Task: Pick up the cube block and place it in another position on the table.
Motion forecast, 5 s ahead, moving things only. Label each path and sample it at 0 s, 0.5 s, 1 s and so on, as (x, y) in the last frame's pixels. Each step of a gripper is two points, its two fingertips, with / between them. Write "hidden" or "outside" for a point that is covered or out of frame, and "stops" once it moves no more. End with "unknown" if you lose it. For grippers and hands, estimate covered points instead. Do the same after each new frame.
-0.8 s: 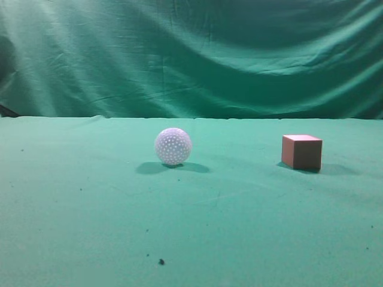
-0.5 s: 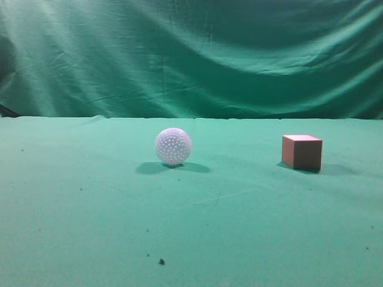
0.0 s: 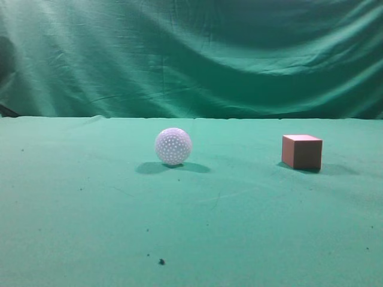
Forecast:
reddish-brown cube block: (302, 152) (302, 152) (302, 152) (302, 152) (302, 152) (302, 152) (284, 81) (276, 124) (272, 132) stops
black robot gripper: outside outside outside outside (284, 104)/(352, 105) (285, 160)/(325, 156) (275, 88)/(301, 87) (267, 130)/(291, 128) (264, 106)/(296, 103) outside outside

